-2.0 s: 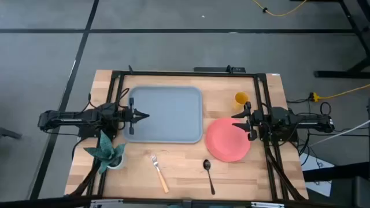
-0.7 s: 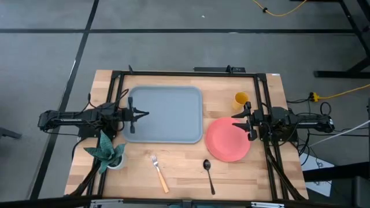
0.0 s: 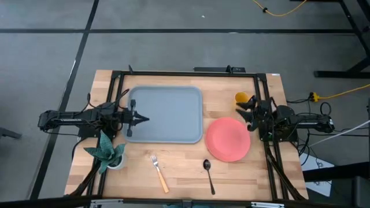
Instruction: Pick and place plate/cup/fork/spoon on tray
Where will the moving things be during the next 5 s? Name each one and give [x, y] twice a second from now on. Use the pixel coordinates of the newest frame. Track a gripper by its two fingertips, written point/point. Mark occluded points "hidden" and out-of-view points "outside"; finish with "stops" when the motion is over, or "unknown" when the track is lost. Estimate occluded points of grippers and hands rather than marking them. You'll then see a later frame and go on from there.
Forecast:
yellow cup: [240, 101] [240, 101] [240, 101] [240, 101] [240, 101] [240, 101] [224, 94] [204, 86] [188, 81] [190, 89] [191, 93]
left gripper: [150, 119]/[150, 120] [146, 110]/[146, 111] [145, 106]/[145, 107] stops
right gripper: [236, 103]/[235, 110] [245, 99]/[247, 106] [246, 86]/[244, 93] [242, 88]/[240, 95] [238, 91]/[237, 98] [238, 98]/[236, 103] [224, 95]/[223, 98] [207, 89]/[206, 92] [193, 85]/[192, 87] [192, 92]/[191, 94] [192, 95]/[191, 97]

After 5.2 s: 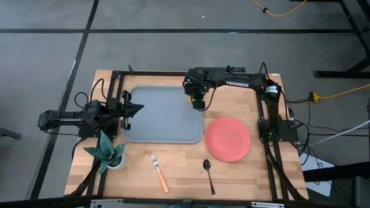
right gripper: [193, 95]/[192, 98] [193, 92]/[192, 99] [206, 97]/[205, 108] [219, 102]/[218, 113] [226, 105]/[224, 113] [230, 107]/[228, 113] [229, 109]/[227, 114] [228, 110]/[226, 115] [227, 104]/[225, 108] [228, 88]/[224, 91] [231, 90]/[226, 93]

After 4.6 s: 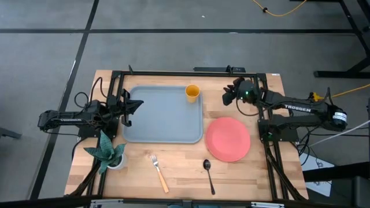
pink plate: [228, 139] [228, 139] [228, 139] [228, 139] [228, 139] [228, 139] [228, 140] [225, 143] [219, 143] [200, 133] [168, 128]
right gripper: [227, 86]/[223, 88] [231, 91]/[227, 94] [234, 95]/[230, 99] [235, 99]/[231, 102] [235, 106]/[230, 109] [234, 114]/[230, 116] [232, 118]/[229, 120] [229, 123]/[227, 125] [225, 121]/[223, 123] [210, 113]/[208, 114] [182, 111]/[182, 112]

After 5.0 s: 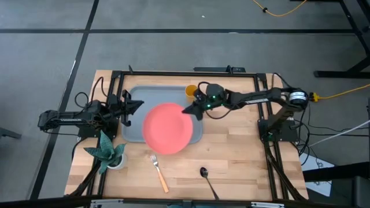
pink plate: [168, 128] [164, 112] [164, 110] [163, 110] [162, 111] [161, 112] stops
right gripper: [182, 111]/[182, 112] [181, 103]/[181, 105] [182, 102]/[182, 103] [181, 103]/[181, 104] [180, 106]/[180, 107] [179, 109]/[179, 110] stops

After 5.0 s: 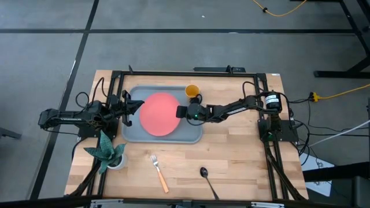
right gripper: [178, 112]/[178, 113] [178, 111]/[178, 112] [179, 110]/[179, 112] [179, 111]/[179, 112] [178, 111]/[179, 114] [178, 112]/[179, 115] [181, 115]/[180, 119] [185, 118]/[182, 124] [188, 122]/[184, 128] [194, 142]/[195, 146] [199, 162]/[205, 163]

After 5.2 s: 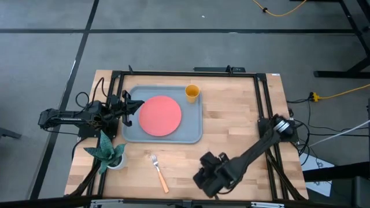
black spoon: [209, 183] hidden hidden hidden hidden [190, 117] [192, 117] stops
right gripper: [201, 170]/[209, 170] [203, 177]/[211, 176] [206, 183]/[212, 181] [206, 181]/[209, 180] [198, 161]/[199, 160] [192, 130]/[194, 130] [191, 118]/[193, 118] [193, 118]/[195, 118] stops

